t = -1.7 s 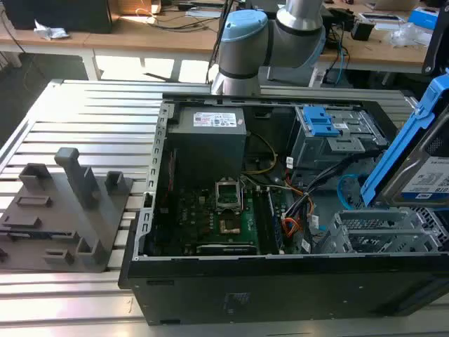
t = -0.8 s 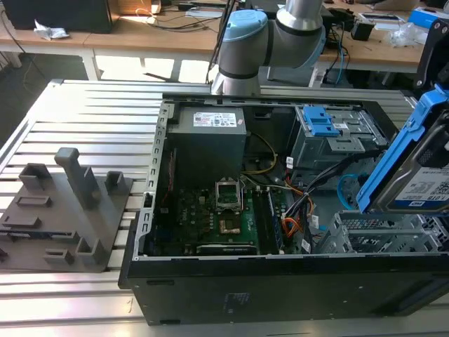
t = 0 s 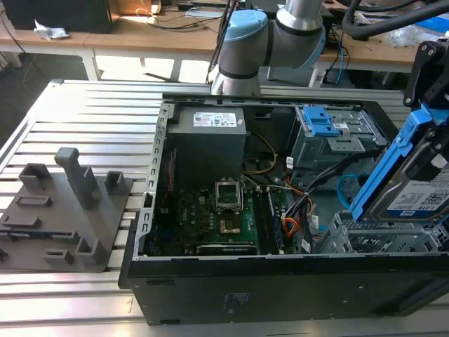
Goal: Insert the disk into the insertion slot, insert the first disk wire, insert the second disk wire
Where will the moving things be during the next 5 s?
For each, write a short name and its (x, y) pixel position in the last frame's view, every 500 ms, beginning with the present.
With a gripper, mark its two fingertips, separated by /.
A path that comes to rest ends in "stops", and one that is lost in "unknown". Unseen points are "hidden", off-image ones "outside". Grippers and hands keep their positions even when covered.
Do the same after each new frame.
hard disk in blue caddy: (428, 171) (423, 176) (418, 179) (414, 178) (411, 179) (409, 181) (407, 183) (404, 186) (402, 189) (399, 192) (393, 200)
gripper: (406, 150)/(419, 169) (396, 163)/(408, 182) (390, 164)/(402, 183) (386, 163)/(397, 181) (384, 164)/(394, 181) (382, 166)/(393, 184) (378, 173)/(388, 191) (376, 176)/(385, 193) (375, 175)/(384, 193) (373, 178)/(382, 196) (369, 184)/(377, 202)

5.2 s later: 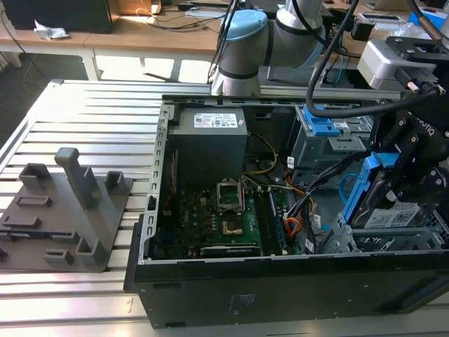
hard disk in blue caddy: (390, 204) (376, 232) (367, 249) stops
gripper: (369, 184)/(377, 202) (368, 182)/(379, 204) (371, 189)/(375, 198) (373, 193)/(373, 194) (373, 193)/(373, 194) (374, 193)/(375, 194) (392, 190)/(392, 190) (391, 174)/(391, 175) stops

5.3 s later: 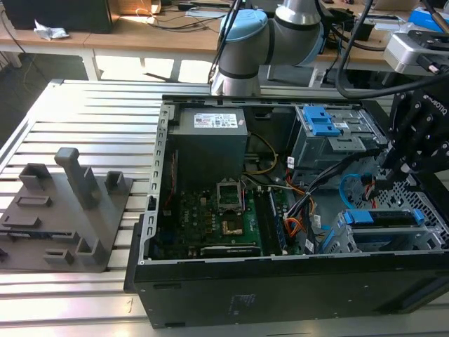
gripper: (388, 168)/(392, 175) (386, 165)/(394, 178) (386, 165)/(392, 179) (386, 165)/(392, 179) (385, 166)/(391, 180) (384, 168)/(390, 181) (381, 170)/(387, 184) (377, 174)/(383, 187) (377, 175)/(383, 189) (379, 181)/(381, 184) (380, 181)/(381, 184)

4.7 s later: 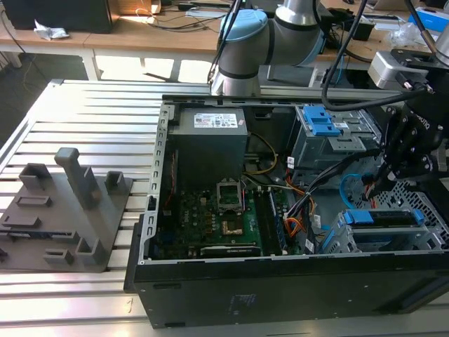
red-orange power wire with black connector: (376, 189) (376, 189) (376, 189) (376, 189) (377, 190) (379, 194) (380, 196) (382, 199) (382, 200) (384, 201) (386, 202)
gripper: (379, 181)/(381, 184) (380, 181)/(381, 184) (380, 181)/(382, 184) (380, 181)/(382, 184) (381, 181)/(383, 184) (384, 186)/(386, 190) (387, 191)/(388, 195) (388, 195)/(390, 199) (387, 197)/(389, 201) (391, 198)/(393, 202) (395, 203)/(397, 207)

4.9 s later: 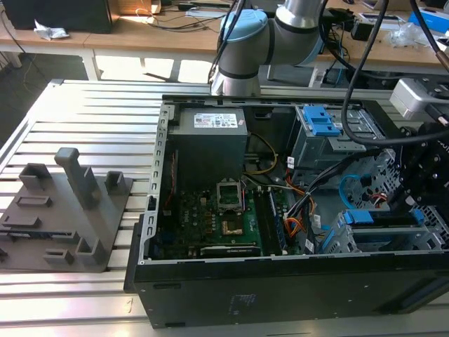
gripper: (395, 203)/(397, 206) (394, 203)/(396, 207) (394, 204)/(396, 208) (395, 207)/(397, 211) (396, 208)/(399, 211) (396, 209)/(398, 212) (395, 209)/(398, 213) (393, 205)/(400, 217) (395, 203)/(402, 215) (400, 197)/(407, 210) (404, 193)/(411, 205)

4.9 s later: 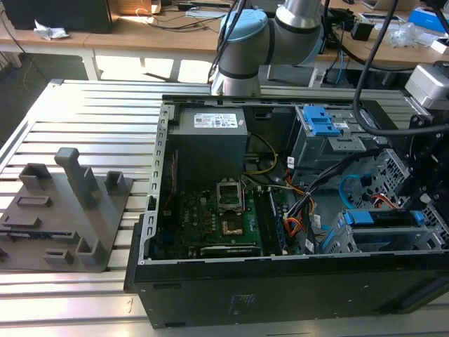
gripper: (403, 193)/(411, 205) (406, 190)/(414, 202) (408, 192)/(413, 199) (410, 195)/(411, 195) (410, 195)/(410, 195) (410, 195)/(411, 195) (408, 195)/(408, 195) (399, 195)/(399, 195) (397, 194)/(398, 194) (391, 192)/(391, 193) (389, 192)/(389, 193)

